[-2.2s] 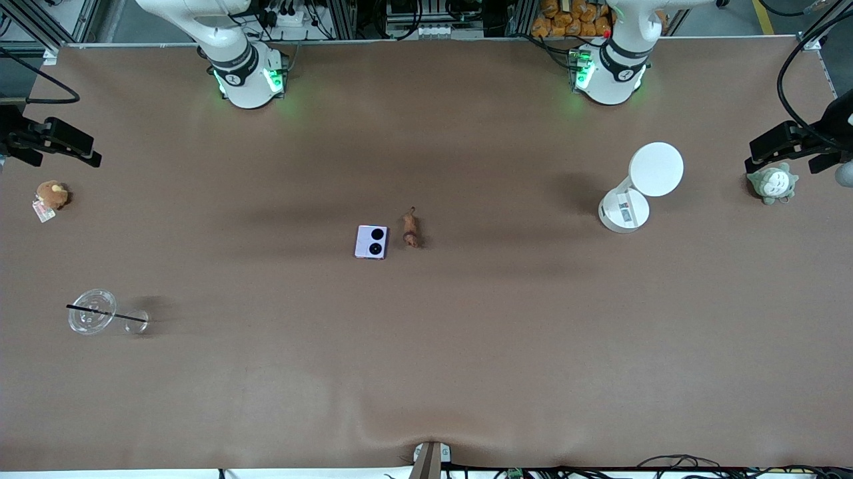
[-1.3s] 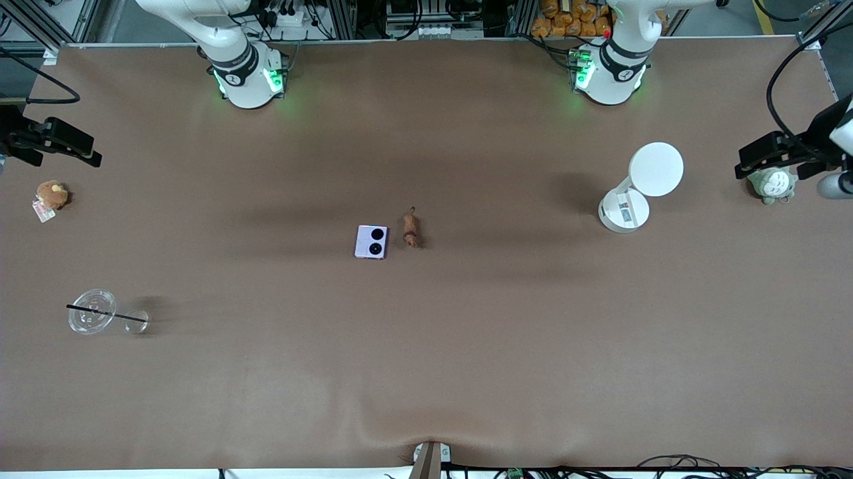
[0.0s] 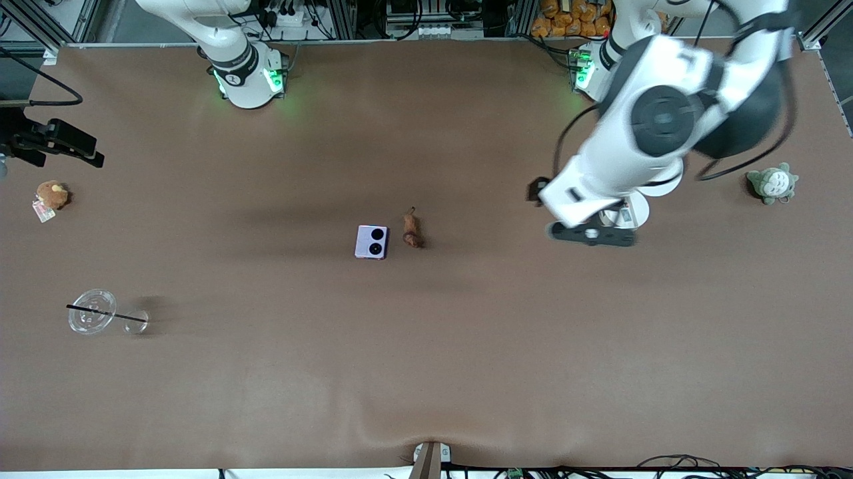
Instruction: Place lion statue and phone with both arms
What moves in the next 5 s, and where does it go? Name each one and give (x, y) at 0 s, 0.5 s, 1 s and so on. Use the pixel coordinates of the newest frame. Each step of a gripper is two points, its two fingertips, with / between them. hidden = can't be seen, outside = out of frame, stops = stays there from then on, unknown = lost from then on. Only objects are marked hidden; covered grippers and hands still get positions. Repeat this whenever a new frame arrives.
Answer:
robot's left gripper: (540, 205)/(588, 209) (458, 213)/(500, 214) (399, 203)/(438, 202) (395, 217)/(431, 216) (395, 225)/(429, 225) (406, 231)/(423, 231) (433, 241)/(446, 241) (492, 230)/(505, 230) (531, 228)/(544, 230) (556, 230)/(569, 232) (554, 223)/(566, 225)
robot's right gripper: (48, 162)/(102, 163) (48, 163)/(102, 163) (63, 163)/(117, 164) (128, 170)/(178, 176) (207, 183)/(251, 192) (254, 205)/(295, 215) (280, 227)/(319, 236) (324, 247)/(361, 251) (344, 251)/(378, 253) (351, 248)/(385, 249) (355, 247)/(388, 250)

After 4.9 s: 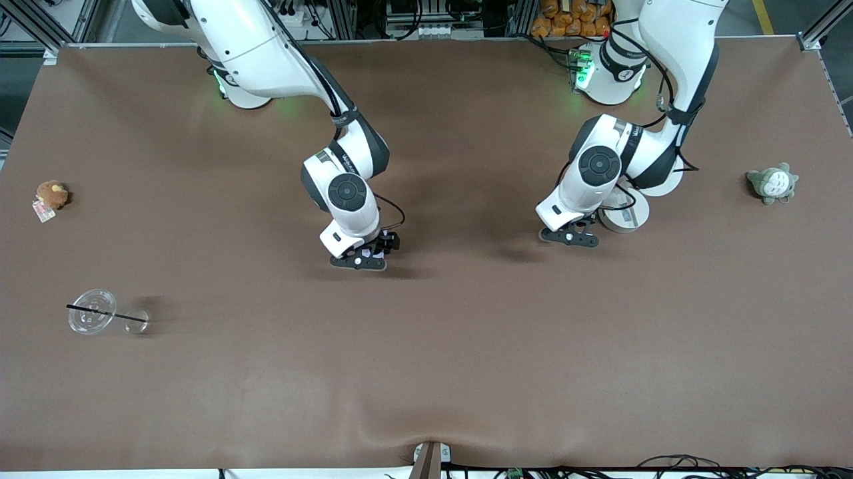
lavender flip phone: (372, 241) (372, 241) (324, 278) (271, 293) (217, 307) (191, 317) stops
robot's left gripper: (553, 224)/(566, 226) (549, 223)/(572, 226) (546, 239)/(586, 244) (586, 254)/(635, 254) (665, 222)/(725, 218) (731, 151)/(796, 144) (763, 154)/(827, 151) (758, 136)/(820, 132) (761, 139)/(823, 135) (758, 144)/(820, 141) (746, 150)/(805, 148)
robot's right gripper: (354, 247)/(387, 249) (358, 249)/(387, 252) (312, 280)/(342, 287) (225, 297)/(260, 303) (165, 316)/(199, 319) (173, 323)/(204, 327) (173, 325)/(205, 328) (160, 324)/(196, 328) (101, 286)/(145, 285) (71, 226)/(118, 222) (38, 175)/(90, 172)

